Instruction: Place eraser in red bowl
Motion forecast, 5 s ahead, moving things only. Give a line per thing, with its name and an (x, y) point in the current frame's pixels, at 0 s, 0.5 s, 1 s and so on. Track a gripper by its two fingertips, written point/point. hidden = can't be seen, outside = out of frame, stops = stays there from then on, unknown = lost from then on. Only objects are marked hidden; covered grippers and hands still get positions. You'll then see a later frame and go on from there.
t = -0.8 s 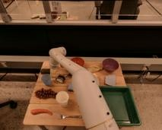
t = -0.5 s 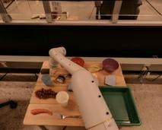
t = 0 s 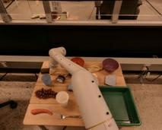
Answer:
dark eraser: (48, 71) (48, 71) (47, 69) (47, 67) (50, 66) (53, 65) (56, 64) (59, 63) (62, 62) (64, 62) (65, 61)
robot's right gripper: (50, 74)/(49, 66) (50, 72)/(50, 69) (51, 71)/(50, 69) (49, 67)/(48, 64) (51, 64)/(51, 62) (55, 63)/(55, 60) (60, 64)/(60, 59) (66, 64)/(65, 59) (64, 62)/(64, 61) (66, 62)/(66, 61) (68, 62)/(68, 60)

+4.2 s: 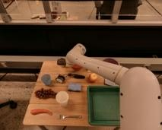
dark eraser: (63, 62) (64, 61) (66, 61) (67, 61) (68, 61) (69, 60) (70, 60) (71, 60) (72, 60) (74, 60) (75, 62)
robot's right gripper: (66, 62)/(66, 61) (65, 62)/(65, 60) (69, 61)/(69, 60) (70, 61)/(70, 60) (71, 61)/(71, 59) (74, 60)/(74, 59) (75, 60)/(75, 59) (75, 60)/(75, 58) (75, 63)/(77, 55) (74, 65)/(78, 52) (74, 65)/(78, 52)

